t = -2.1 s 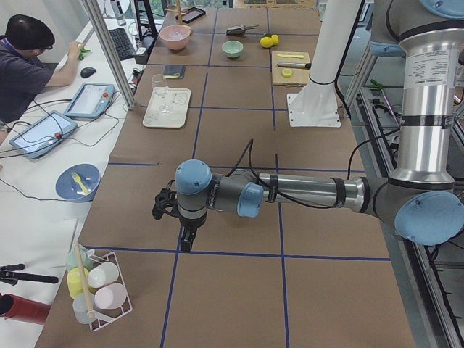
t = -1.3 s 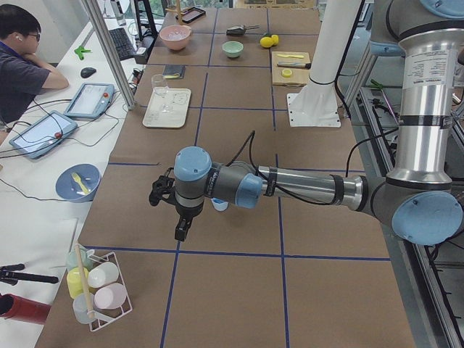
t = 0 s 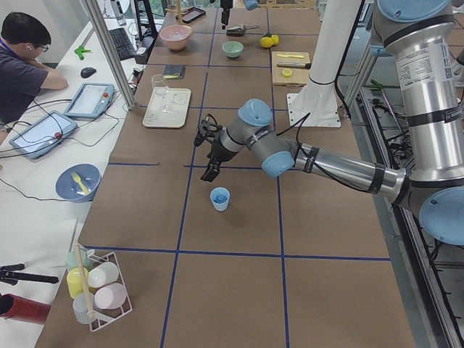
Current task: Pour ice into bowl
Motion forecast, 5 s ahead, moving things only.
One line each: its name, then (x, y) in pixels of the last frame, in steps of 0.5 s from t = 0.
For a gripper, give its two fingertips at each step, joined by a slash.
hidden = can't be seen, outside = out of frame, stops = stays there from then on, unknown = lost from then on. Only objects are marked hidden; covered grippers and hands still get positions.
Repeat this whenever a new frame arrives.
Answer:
green bowl: (232, 49) (232, 49) (232, 49) (233, 48) (235, 46) (227, 45) (223, 51) (224, 62) (227, 71) (228, 76) (229, 80)
robot's left gripper: (202, 179)/(208, 159) (208, 181)/(214, 161) (210, 182)/(216, 162) (213, 182)/(218, 163) (221, 183)/(224, 163) (233, 193)/(233, 174) (238, 206)/(237, 188) (232, 204)/(231, 186) (229, 209)/(229, 192) (227, 213)/(227, 196) (221, 216)/(220, 198)
robot's right gripper: (224, 31)/(226, 27) (232, 41)/(234, 36) (235, 47)/(236, 41) (236, 47)/(236, 46) (237, 45)/(237, 45) (230, 42)/(230, 42) (227, 49)/(227, 49) (228, 61)/(229, 61) (231, 69)/(232, 69) (234, 75)/(234, 75) (234, 78)/(234, 78)

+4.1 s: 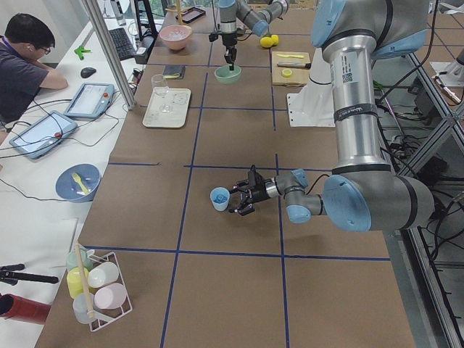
light blue cup: (220, 199) (219, 200) (218, 201) (216, 201) (210, 193) (204, 186) (198, 177) (193, 164) (192, 152) (204, 140) (220, 127)
green bowl: (228, 74) (228, 77) (229, 81) (230, 85) (230, 93) (230, 102) (230, 111) (232, 121) (233, 125) stops
ice cubes: (220, 199) (219, 200) (218, 201) (216, 200) (210, 193) (204, 185) (198, 176) (193, 162) hidden hidden hidden
robot's left gripper: (229, 211)/(229, 193) (226, 214)/(225, 197) (220, 215)/(219, 198) (217, 213)/(215, 196) (214, 214)/(212, 197) (206, 207)/(206, 195) (191, 183)/(194, 172) (186, 171)/(190, 161) (185, 160)/(191, 152) (197, 142)/(203, 135) (214, 132)/(217, 127)
robot's right gripper: (232, 71)/(233, 71) (234, 77)/(234, 76) (234, 79)/(234, 79) (235, 80)/(235, 80) (237, 84)/(237, 83) (235, 93)/(236, 93) (235, 108)/(235, 108) (237, 119)/(237, 118) (234, 120)/(236, 115) (224, 100)/(229, 94) (220, 79)/(224, 75)

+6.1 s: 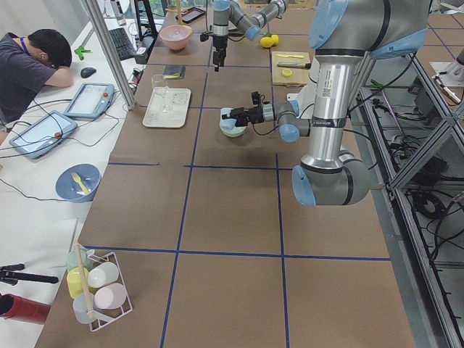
light blue cup: (228, 118) (229, 118) (231, 118) (231, 117) (231, 115) (231, 113) (231, 124) (230, 137) (225, 150) (221, 163) (219, 175)
robot's left gripper: (222, 118)/(225, 124) (224, 116)/(227, 126) (224, 113)/(226, 125) (224, 111)/(226, 124) (224, 108)/(226, 121) (224, 106)/(226, 117) (223, 117)/(227, 125) (222, 141)/(230, 142) (219, 161)/(225, 154) (216, 174)/(219, 162) (215, 184)/(217, 172)
robot's right gripper: (218, 73)/(222, 68) (218, 73)/(222, 68) (218, 73)/(223, 68) (218, 73)/(223, 68) (219, 74)/(223, 69) (220, 78)/(224, 73) (221, 85)/(226, 80) (223, 88)/(228, 83) (226, 98)/(231, 92) (233, 109)/(238, 103) (234, 121)/(238, 113)

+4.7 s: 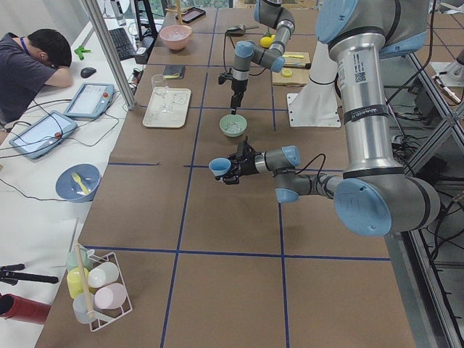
light blue cup: (220, 168) (218, 181) (218, 187) (219, 190) (220, 192) (222, 193) stops
green bowl: (233, 125) (233, 125) (233, 126) (230, 121) (225, 115) (223, 107) (225, 98) (227, 85) (228, 66) (231, 49) (232, 43)
ice cubes: (233, 128) (233, 128) (233, 129) (230, 124) (225, 117) (223, 109) (225, 100) (227, 86) (228, 68) (231, 51) (232, 44)
robot's left gripper: (216, 178)/(218, 166) (215, 190)/(217, 178) (215, 198)/(217, 185) (215, 201)/(216, 189) (216, 204)/(218, 186) (217, 200)/(219, 182) (217, 190)/(220, 172) (201, 183)/(207, 168) (176, 191)/(188, 179) (170, 203)/(184, 189) (170, 204)/(184, 190)
robot's right gripper: (234, 115)/(239, 108) (234, 122)/(238, 114) (237, 122)/(238, 119) (234, 116)/(235, 116) (229, 110)/(229, 109) (226, 106)/(227, 106) (228, 100)/(229, 100) (230, 83)/(231, 82) (228, 61)/(228, 61) (230, 41)/(230, 41) (235, 40)/(235, 39)

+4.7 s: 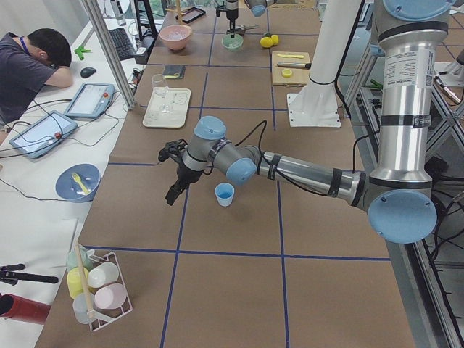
robot's left gripper: (170, 204)/(184, 189) (169, 204)/(183, 190) (170, 205)/(184, 190) (175, 211)/(188, 194) (179, 224)/(192, 204) (194, 247)/(201, 222) stops
robot's right gripper: (233, 39)/(233, 39) (234, 41)/(234, 39) (229, 34)/(230, 28) (226, 16)/(225, 9) (232, 8)/(232, 2) (237, 8)/(238, 3) (239, 7)/(239, 2) (236, 6)/(236, 0) stops

